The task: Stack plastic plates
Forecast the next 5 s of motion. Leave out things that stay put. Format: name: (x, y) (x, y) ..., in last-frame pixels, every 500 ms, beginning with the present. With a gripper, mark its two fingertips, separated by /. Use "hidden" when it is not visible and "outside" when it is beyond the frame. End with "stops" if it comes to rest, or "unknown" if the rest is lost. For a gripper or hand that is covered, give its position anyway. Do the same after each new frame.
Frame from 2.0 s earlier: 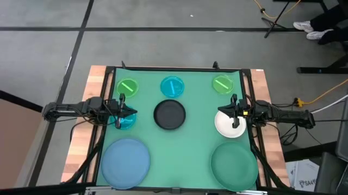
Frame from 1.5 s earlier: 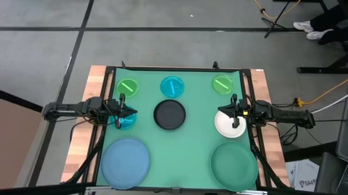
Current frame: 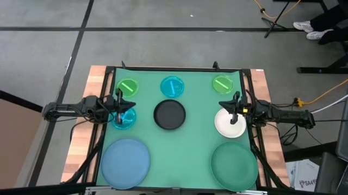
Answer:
robot's left gripper: (136, 104)/(136, 104) (138, 99)/(138, 99) (144, 100)/(144, 100) (145, 101)/(145, 101) (153, 104)/(153, 104) (164, 111)/(164, 111) (171, 113)/(171, 115) (152, 131)/(152, 135) (140, 138)/(139, 142) (134, 136)/(133, 140) (133, 139)/(132, 141)

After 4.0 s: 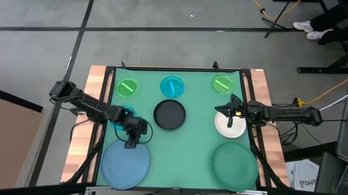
large blue plate: (126, 164) (127, 164) (127, 164) (138, 163) (154, 157) (167, 150) (170, 157) stops
robot's left gripper: (140, 138)/(139, 142) (134, 136)/(133, 140) (133, 139)/(132, 141) (137, 139)/(137, 139) (150, 130)/(150, 130) (156, 131)/(157, 131) (162, 135)/(162, 135) (158, 133)/(159, 136) (164, 134)/(164, 138) (165, 138)/(165, 142) (165, 140)/(165, 144)
robot's right gripper: (215, 108)/(215, 108) (215, 108)/(215, 108) (215, 107)/(215, 107) (215, 106)/(215, 106) (215, 107)/(215, 106) (215, 107)/(215, 107) (215, 107)/(215, 107) (215, 109)/(215, 108) (214, 113)/(214, 113) (211, 127)/(211, 126) (217, 143)/(217, 137)

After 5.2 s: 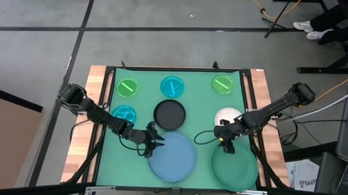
large green plate: (234, 166) (234, 166) (234, 166) (226, 170) (210, 166) (190, 159) (178, 155) (175, 154) (173, 155) stops
robot's left gripper: (165, 140)/(164, 145) (165, 140)/(164, 144) (165, 140)/(165, 144) (165, 141)/(164, 145) (162, 142)/(161, 146) (159, 136)/(158, 140) stops
robot's right gripper: (219, 146)/(218, 139) (221, 146)/(220, 141) (221, 146)/(221, 143) (220, 146)/(220, 146) (211, 143)/(211, 143) (195, 136)/(195, 136) (185, 133)/(185, 133) (182, 135)/(182, 135) (181, 136)/(182, 134) (179, 138)/(180, 135) (184, 132)/(185, 128)

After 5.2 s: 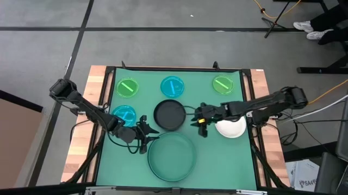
black plate: (170, 114) (170, 114) (170, 114) (170, 115) (170, 118) (170, 115) (170, 127) (170, 146) (171, 158) stops
robot's left gripper: (159, 133)/(159, 137) (159, 118)/(161, 121) (154, 110)/(157, 112) (154, 111)/(157, 113) (159, 109)/(159, 110) (161, 103)/(161, 103) (163, 110)/(163, 110) (166, 130)/(166, 131) (167, 140)/(167, 141) (169, 141)/(169, 143) (166, 144)/(166, 147)
robot's right gripper: (191, 125)/(192, 121) (201, 117)/(202, 113) (200, 117)/(202, 113) (200, 117)/(202, 114) (200, 118)/(201, 115) (200, 119)/(201, 115) (200, 119)/(201, 115) (199, 118)/(201, 115) (199, 118)/(201, 115) (200, 118)/(201, 115) (204, 122)/(205, 118)

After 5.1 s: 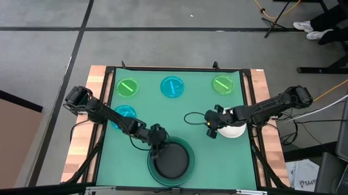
white plate: (231, 122) (231, 122) (225, 120) (220, 118) (215, 115) (196, 122) (182, 143) (174, 156) stops
robot's left gripper: (166, 144)/(166, 148) (164, 142)/(164, 146) (163, 142)/(164, 146) (163, 142)/(164, 146) (162, 140)/(162, 144) (153, 148)/(153, 152) (151, 152)/(151, 156) (151, 152)/(151, 157) (152, 152)/(152, 156) (152, 152)/(152, 156) (156, 145)/(156, 149)
robot's right gripper: (205, 124)/(206, 120) (215, 128)/(218, 125) (215, 129)/(217, 126) (216, 127)/(216, 126) (210, 127)/(210, 127) (195, 137)/(195, 137) (190, 161)/(190, 161) (185, 171)/(185, 171) (184, 170)/(184, 170) (186, 172)/(183, 167) (195, 156)/(193, 150)

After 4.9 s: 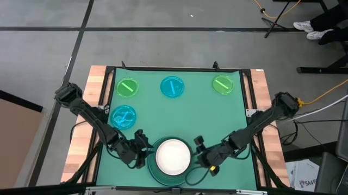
small translucent green plate: (223, 84) (223, 84) (223, 84) (223, 84) (223, 84) (217, 85) (202, 100) (186, 123) (175, 151) stops
robot's left gripper: (154, 148)/(155, 152) (160, 137)/(160, 141) (155, 123)/(155, 127) (154, 120)/(155, 124) (154, 120)/(155, 123) (154, 120)/(155, 123) (154, 120)/(155, 124) (154, 119)/(155, 123) (154, 119)/(155, 123) (154, 120)/(155, 124) (154, 122)/(155, 126)
robot's right gripper: (194, 162)/(191, 156) (201, 131)/(200, 125) (214, 101)/(216, 97) (215, 94)/(217, 90) (216, 91)/(217, 89) (214, 91)/(214, 91) (201, 109)/(201, 109) (191, 134)/(191, 134) (185, 160)/(185, 160) (183, 165)/(183, 165) (181, 163)/(180, 158)

